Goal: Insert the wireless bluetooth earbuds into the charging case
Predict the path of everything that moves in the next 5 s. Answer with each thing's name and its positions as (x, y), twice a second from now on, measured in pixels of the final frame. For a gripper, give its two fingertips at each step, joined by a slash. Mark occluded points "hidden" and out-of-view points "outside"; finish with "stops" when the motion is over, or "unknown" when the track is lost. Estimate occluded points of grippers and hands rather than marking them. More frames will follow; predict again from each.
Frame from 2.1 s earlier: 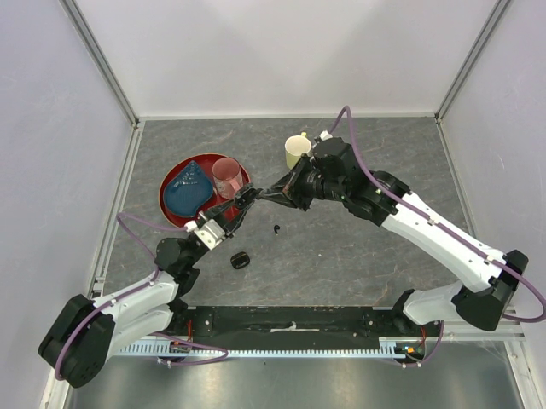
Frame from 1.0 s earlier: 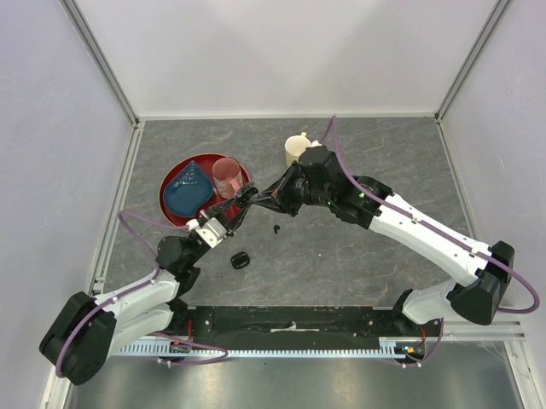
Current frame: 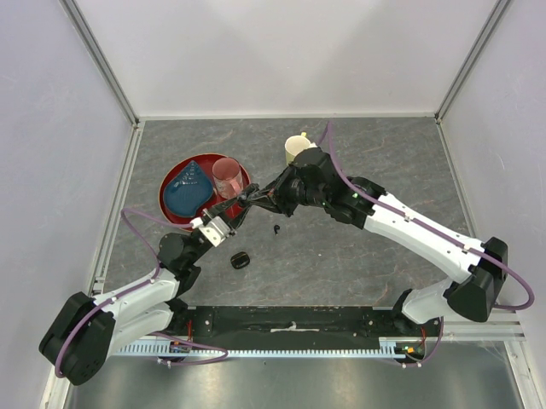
black oval charging case: (247, 195) (248, 195) (249, 195) (252, 197) (256, 205) (261, 210) (264, 214) (267, 213) (269, 209) (271, 203) (283, 201)
robot's left gripper: (251, 192)/(256, 198) (253, 194)/(258, 200) (252, 192)/(258, 198) (255, 195)/(260, 201) (262, 205)/(264, 213) (266, 210)/(268, 217) (270, 211)/(272, 218) (271, 210)/(273, 217) (270, 213)/(273, 219) (272, 213)/(275, 220) (289, 196)/(292, 199)
robot's right gripper: (251, 199)/(251, 200) (247, 198)/(252, 204) (253, 187)/(262, 196) (272, 174)/(282, 177) (263, 178)/(273, 176) (258, 185)/(267, 182) (267, 204)/(275, 201) (280, 195)/(302, 190) (275, 197)/(299, 194) (270, 205)/(294, 203) (329, 173)/(354, 184)

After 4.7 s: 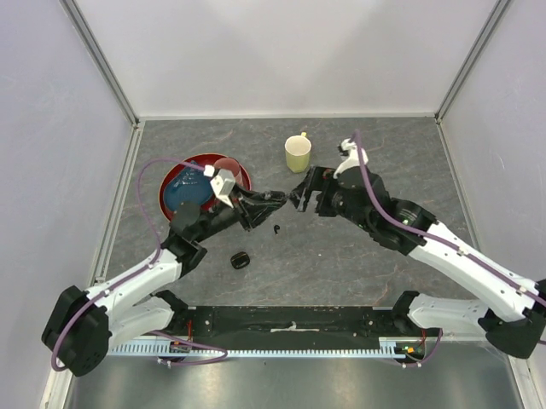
black oval charging case: (275, 197) (291, 205) (308, 212) (316, 217) (318, 219) stops
robot's left gripper: (278, 198)/(281, 203) (299, 202)/(302, 203) (316, 211)/(320, 211) (321, 222)/(325, 222) (321, 226)/(326, 225) (321, 226)/(326, 225) (316, 223)/(328, 223) (308, 221)/(322, 221) (304, 201)/(320, 202) (279, 189)/(298, 192) (239, 190)/(263, 194)
robot's right gripper: (290, 193)/(317, 196) (338, 173)/(363, 185) (341, 177)/(366, 189) (348, 177)/(372, 189) (348, 178)/(372, 190) (348, 178)/(372, 190) (348, 178)/(372, 190) (347, 178)/(372, 190) (350, 178)/(374, 190) (351, 179)/(376, 190) (325, 195)/(352, 192)

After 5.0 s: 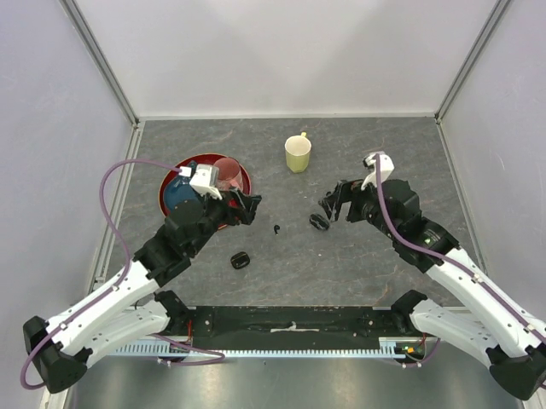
black charging case with gold trim: (240, 260) (240, 260) (240, 260) (240, 260) (240, 260) (240, 260) (240, 260) (241, 261) (249, 248) (266, 227) (277, 226)
robot's left gripper: (235, 192)/(259, 195) (223, 205)/(247, 208) (204, 215)/(225, 210) (202, 219)/(223, 213) (199, 221)/(221, 215) (199, 221)/(220, 215) (198, 221)/(220, 215) (198, 221)/(220, 215) (195, 219)/(216, 211) (222, 211)/(238, 211) (246, 213)/(253, 222)
robot's right gripper: (321, 200)/(347, 194) (300, 225)/(317, 205) (277, 266)/(279, 238) (263, 273)/(255, 247) (252, 275)/(242, 252) (248, 274)/(239, 253) (246, 273)/(238, 256) (245, 270)/(240, 258) (254, 264)/(252, 250) (266, 234)/(269, 217) (276, 235)/(281, 219)

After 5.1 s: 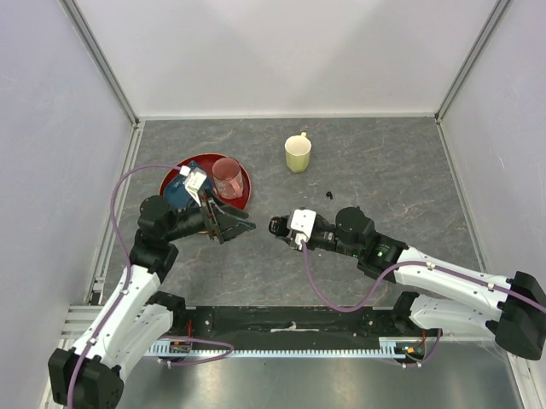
black charging case with gold trim: (278, 226) (281, 224) (282, 224) (282, 224) (282, 223) (278, 217) (266, 214) (255, 210) (260, 213) stops
robot's left gripper: (249, 215)/(255, 224) (272, 227)/(276, 235) (283, 227)/(287, 233) (284, 227)/(288, 230) (285, 227)/(287, 229) (278, 219)/(281, 221) (260, 212)/(263, 216) (258, 210)/(261, 216) (263, 211)/(266, 218) stops
robot's right gripper: (276, 235)/(281, 219) (278, 233)/(283, 217) (279, 232)/(284, 216) (279, 233)/(284, 217) (279, 233)/(284, 217) (281, 232)/(296, 202) (291, 192)/(315, 180) (271, 202)/(276, 212) (265, 205)/(269, 219) (260, 207)/(262, 219) (259, 208)/(261, 218)

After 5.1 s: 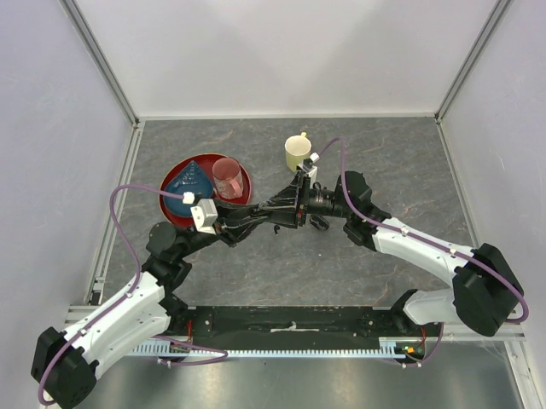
robot's left gripper: (265, 209)/(268, 216) (266, 206)/(270, 215) (267, 204)/(271, 213) (267, 204)/(270, 211) (262, 204)/(265, 210) (257, 206)/(260, 212) (259, 208)/(262, 214) (268, 214)/(271, 219) (270, 215)/(272, 221) (268, 214)/(270, 221) (268, 221)/(269, 228)
robot's right gripper: (260, 208)/(261, 218) (261, 208)/(261, 218) (262, 206)/(261, 216) (261, 204)/(260, 215) (267, 204)/(271, 219) (280, 197)/(293, 203) (275, 207)/(292, 201) (270, 214)/(286, 206) (268, 215)/(285, 209) (265, 214)/(281, 208) (260, 205)/(275, 201)

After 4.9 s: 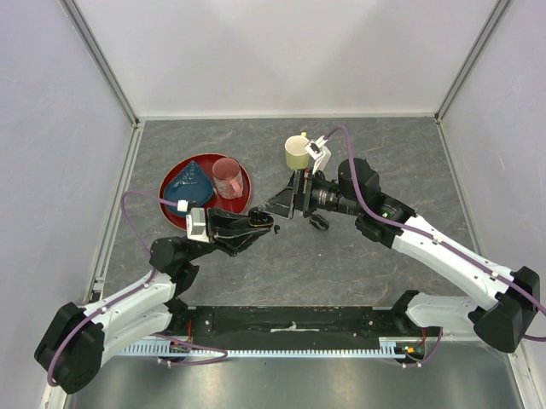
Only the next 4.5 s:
black charging case with gold trim: (260, 219) (258, 218) (255, 219) (251, 220) (245, 222) stops
robot's left gripper: (268, 220)/(269, 227) (266, 220)/(267, 228) (265, 220)/(267, 228) (259, 221)/(261, 229) (252, 222)/(255, 230) stops
robot's right gripper: (261, 206)/(276, 202) (264, 202)/(278, 197) (281, 182)/(296, 180) (313, 178)/(338, 176) (329, 188)/(356, 188) (324, 193)/(344, 192) (323, 196)/(339, 195) (324, 195)/(337, 193) (326, 194)/(335, 193) (330, 194)/(332, 194)

